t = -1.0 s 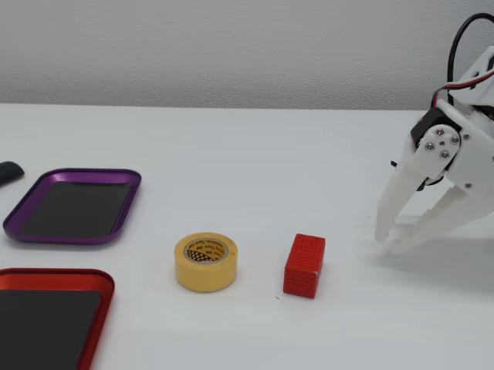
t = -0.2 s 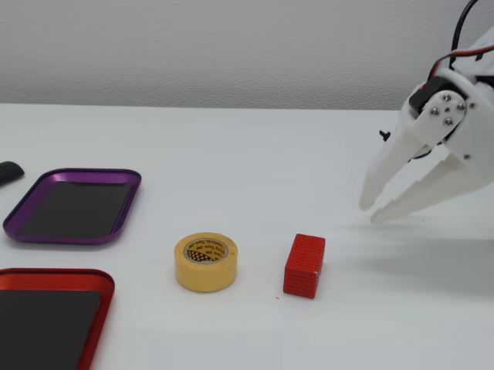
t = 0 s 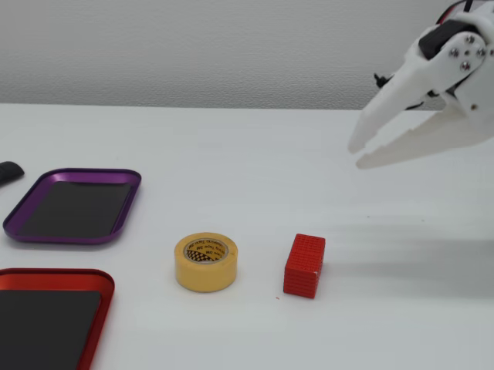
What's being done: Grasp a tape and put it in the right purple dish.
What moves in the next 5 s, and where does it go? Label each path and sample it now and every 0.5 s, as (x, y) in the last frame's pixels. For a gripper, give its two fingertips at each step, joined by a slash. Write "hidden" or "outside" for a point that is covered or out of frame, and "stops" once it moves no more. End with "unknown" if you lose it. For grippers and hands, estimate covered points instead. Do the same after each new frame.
yellow tape roll: (206, 262) (206, 262) (206, 262) (205, 263) (188, 262) (185, 262) (185, 262) (186, 263) (224, 244) (196, 211) (149, 176)
red block: (304, 266) (304, 266) (304, 266) (304, 266) (304, 266) (304, 266) (304, 266) (304, 266) (320, 268) (325, 269) (328, 270)
white robot gripper: (351, 151)/(358, 165) (267, 172)/(307, 186) (238, 216)/(282, 224) (222, 258)/(266, 266) (202, 260)/(248, 268) (194, 255)/(240, 263) (192, 252)/(237, 259) (192, 264)/(235, 271) (233, 246)/(261, 254) (206, 215)/(226, 225) (159, 182)/(175, 194)

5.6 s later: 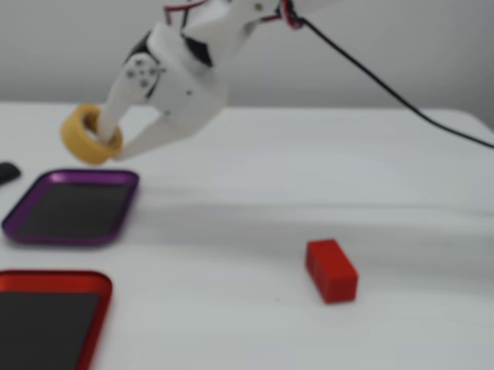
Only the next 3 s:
yellow tape roll: (92, 134) (64, 183) stops
white robot gripper: (102, 143)/(114, 158) (111, 146)/(140, 163) outside (307, 141)/(343, 167) (332, 196)/(365, 222) (357, 222)/(380, 240) (382, 239)/(393, 248)

